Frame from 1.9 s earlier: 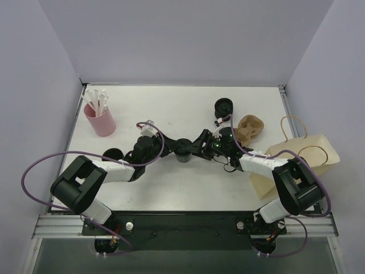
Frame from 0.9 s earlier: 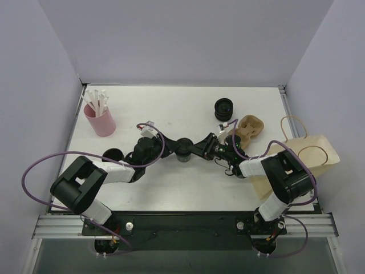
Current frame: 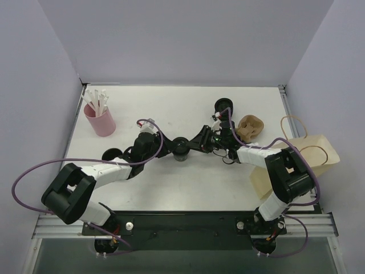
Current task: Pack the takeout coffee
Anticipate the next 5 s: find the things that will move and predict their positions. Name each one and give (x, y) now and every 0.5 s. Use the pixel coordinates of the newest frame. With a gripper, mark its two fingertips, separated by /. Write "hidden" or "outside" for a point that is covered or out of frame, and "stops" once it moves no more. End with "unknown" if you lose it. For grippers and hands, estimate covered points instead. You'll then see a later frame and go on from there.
black lidded coffee cup: (181, 149) (181, 148) (181, 148) (182, 148) (185, 148) (187, 148) stops
robot's left gripper: (171, 149)/(177, 147) (172, 148)/(179, 146) (174, 147)/(181, 145) (175, 146)/(182, 145) (177, 147)/(184, 145) stops
robot's right gripper: (187, 146)/(189, 148) (187, 146)/(189, 148) (187, 146)/(189, 148) (188, 145)/(191, 147) (192, 144)/(196, 147) (195, 140)/(199, 144) (196, 140)/(198, 142) stops

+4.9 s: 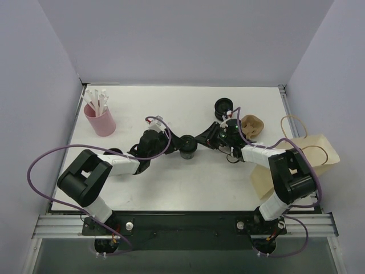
black lidded coffee cup: (188, 147) (189, 146) (189, 146) (189, 146) (189, 146) (188, 144) (192, 144) (194, 144) stops
robot's left gripper: (179, 147)/(185, 145) (179, 147)/(186, 145) (180, 147)/(186, 145) (180, 147)/(186, 145) (180, 146)/(186, 144) (179, 145)/(185, 143) (183, 143)/(189, 142) (185, 142)/(192, 142) stops
robot's right gripper: (194, 140)/(196, 141) (196, 140)/(198, 142) (197, 145)/(199, 147) (197, 148)/(199, 149) (197, 149)/(198, 149) (196, 147)/(197, 148) (203, 136)/(205, 137) (201, 138)/(204, 139) (204, 134)/(206, 135) stops

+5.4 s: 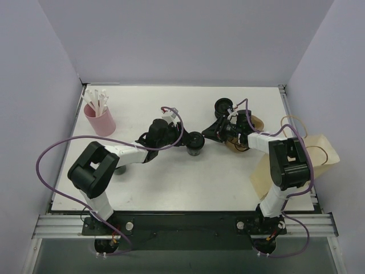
robot's right gripper: (202, 134)/(204, 136) (203, 133)/(204, 135) (202, 135)/(203, 137) (202, 137)/(202, 137) (202, 137)/(202, 137) (200, 132)/(202, 133) (207, 139)/(209, 141) (207, 145)/(209, 146) (205, 143)/(207, 145) stops

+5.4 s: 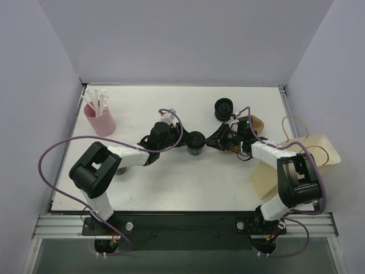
black lidded coffee cup: (196, 143) (196, 143) (196, 143) (196, 143) (195, 142) (195, 141) (193, 140) (193, 141) (190, 143) (184, 145) (181, 141)
robot's left gripper: (186, 142)/(193, 141) (186, 142)/(193, 141) (186, 142)/(193, 141) (186, 142)/(193, 141) (186, 141)/(192, 140) (186, 141)/(192, 139) (184, 139)/(191, 138) (183, 140)/(192, 138) (183, 145)/(194, 145) (168, 160)/(180, 160) (157, 146)/(170, 147)
robot's right gripper: (204, 142)/(206, 144) (204, 142)/(206, 143) (204, 142)/(206, 144) (204, 142)/(206, 144) (204, 142)/(204, 143) (204, 143)/(204, 144) (202, 140)/(203, 141) (202, 139)/(205, 141) (200, 138)/(203, 140) (203, 140)/(207, 142) (191, 138)/(202, 142)

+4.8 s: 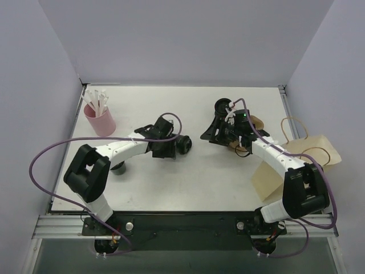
black lidded coffee cup: (180, 145) (181, 137) (182, 132) (182, 125) (180, 117) (179, 114) (179, 116) (183, 128) (190, 151) (194, 158) (198, 158)
robot's left gripper: (164, 157)/(175, 157) (149, 144)/(161, 143) (154, 134)/(166, 133) (160, 132)/(170, 131) (161, 131)/(171, 131) (151, 115)/(160, 112) (157, 119)/(166, 117) (156, 134)/(165, 131) (145, 132)/(156, 129) (138, 147)/(149, 143) (140, 147)/(150, 144)
robot's right gripper: (201, 138)/(208, 141) (186, 138)/(196, 143) (191, 135)/(200, 139) (187, 125)/(196, 128) (188, 125)/(197, 127) (182, 105)/(190, 106) (181, 108)/(184, 108) (186, 122)/(190, 121) (189, 151)/(193, 147) (187, 161)/(191, 156) (184, 167)/(194, 157)

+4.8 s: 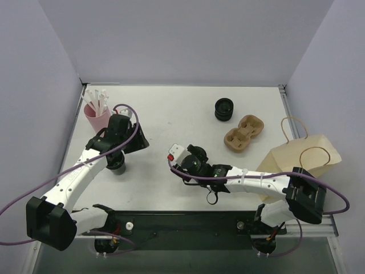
robot's left gripper: (138, 147)/(149, 144) (153, 148)/(163, 146) (173, 151)/(182, 151) (181, 154)/(189, 153) (183, 154)/(189, 154) (185, 156)/(190, 156) (187, 156)/(191, 155) (182, 157)/(189, 156) (182, 158)/(188, 157) (186, 151)/(192, 151) (181, 149)/(186, 148)
robot's right gripper: (184, 168)/(193, 157) (198, 144)/(209, 141) (197, 152)/(208, 151) (197, 154)/(204, 153) (199, 153)/(204, 153) (199, 152)/(203, 152) stops

